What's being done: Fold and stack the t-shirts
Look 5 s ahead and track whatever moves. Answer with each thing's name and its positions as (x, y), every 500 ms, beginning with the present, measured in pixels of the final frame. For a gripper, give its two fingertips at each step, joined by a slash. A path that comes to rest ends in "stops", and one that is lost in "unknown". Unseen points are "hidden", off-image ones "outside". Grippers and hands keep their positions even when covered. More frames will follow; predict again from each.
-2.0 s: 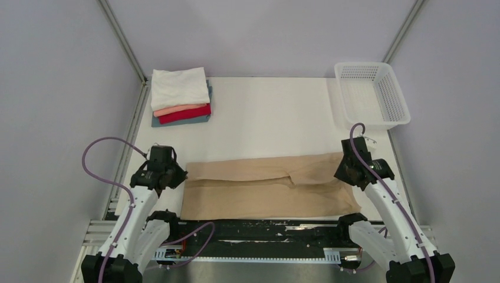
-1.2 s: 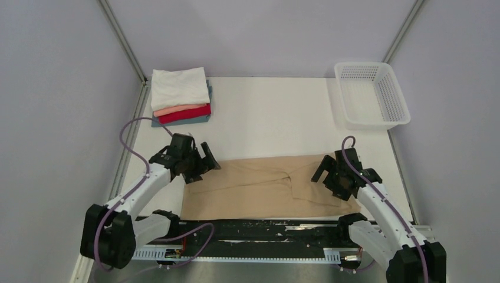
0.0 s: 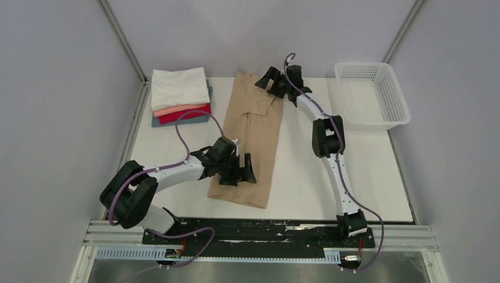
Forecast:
tan t-shirt: (250, 141) (251, 145) (251, 145) (251, 146) (250, 146) (250, 139) (251, 129) (251, 120) stops
robot's left gripper: (238, 185)/(256, 182) (226, 180)/(246, 183) (204, 199)/(224, 197) (219, 200)/(223, 200) (221, 203)/(221, 203) (225, 193)/(225, 193) (228, 141)/(228, 141) (229, 122)/(229, 122) (224, 122)/(232, 118) (209, 127)/(227, 119) (212, 155)/(226, 148)
robot's right gripper: (258, 85)/(270, 92) (267, 87)/(284, 91) (265, 167)/(285, 166) (266, 201)/(285, 198) (267, 212)/(275, 211) (268, 197)/(269, 197) (272, 145)/(273, 145) (276, 127)/(277, 127) (274, 119)/(279, 120) (270, 124)/(289, 127) (270, 150)/(285, 155)

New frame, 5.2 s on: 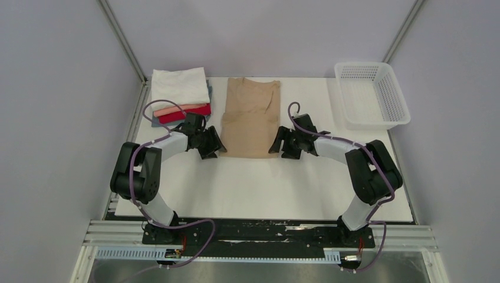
tan t-shirt: (251, 119) (252, 119) (252, 119) (252, 128) (252, 138) (252, 141) (252, 139) (252, 137) (255, 133) stops
robot's left gripper: (217, 156)/(226, 150) (225, 152)/(225, 152) (225, 152)/(225, 152) (221, 174)/(221, 174) (220, 173)/(220, 173) (218, 139)/(218, 139) (220, 121)/(220, 121) (228, 112)/(228, 112) (226, 111)/(239, 103) (232, 104)/(246, 97) (244, 110)/(257, 102)
robot's right gripper: (270, 151)/(282, 156) (271, 154)/(278, 157) (272, 154)/(273, 155) (270, 178)/(271, 178) (277, 186)/(277, 186) (277, 148)/(277, 148) (279, 130)/(279, 130) (282, 122)/(282, 123) (285, 113)/(291, 120) (266, 106)/(279, 113) (270, 111)/(282, 120)

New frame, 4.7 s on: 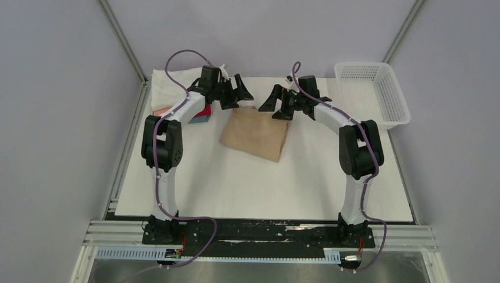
tan t-shirt: (255, 133) (259, 131) (268, 133) (271, 134) (271, 134) (270, 139) (270, 142) (270, 143) (270, 143) (263, 135) (242, 116)
robot's left gripper: (239, 105)/(252, 98) (245, 111)/(258, 103) (239, 116)/(253, 108) (247, 108)/(262, 104) (251, 142)/(264, 136) (243, 154)/(256, 149) (232, 145)/(247, 140) (234, 144)/(249, 138) (244, 142)/(253, 139) (250, 134)/(250, 134) (224, 103)/(224, 103)
robot's right gripper: (261, 109)/(274, 115) (271, 110)/(283, 120) (277, 110)/(291, 118) (277, 117)/(293, 123) (276, 138)/(290, 148) (283, 146)/(297, 155) (288, 139)/(303, 145) (278, 136)/(291, 144) (277, 136)/(290, 143) (280, 134)/(293, 142) (298, 124)/(317, 129)

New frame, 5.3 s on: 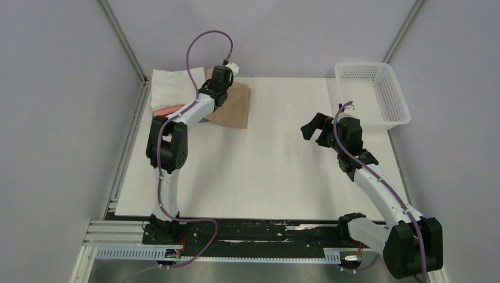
tan t-shirt: (225, 102) (208, 82) (207, 70) (200, 69) (194, 68) (190, 75) (185, 81) (181, 83) (178, 87) stops
robot's left gripper: (213, 89)/(213, 89) (202, 67)/(202, 67) (198, 55)/(198, 55) (190, 55)/(190, 55) (184, 50)/(184, 50) (178, 52)/(178, 52) (172, 66)/(172, 66) (159, 71)/(160, 72) (134, 71)/(155, 69) (155, 69)/(174, 66) (158, 77)/(174, 72)
robot's right gripper: (302, 128)/(322, 133) (308, 132)/(329, 138) (317, 130)/(339, 138) (318, 130)/(340, 138) (318, 131)/(340, 139) (318, 131)/(340, 140) (321, 133)/(343, 141) (323, 133)/(346, 142) (325, 132)/(347, 142) (327, 133)/(349, 143) (326, 136)/(348, 146)

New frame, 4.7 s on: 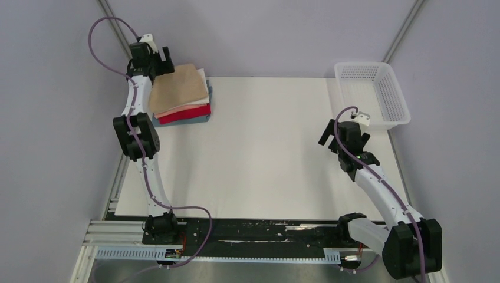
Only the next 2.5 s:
robot's left gripper: (154, 69)/(172, 66) (161, 78)/(176, 72) (161, 74)/(177, 69) (174, 58)/(192, 54) (196, 103)/(213, 97) (191, 95)/(211, 89)

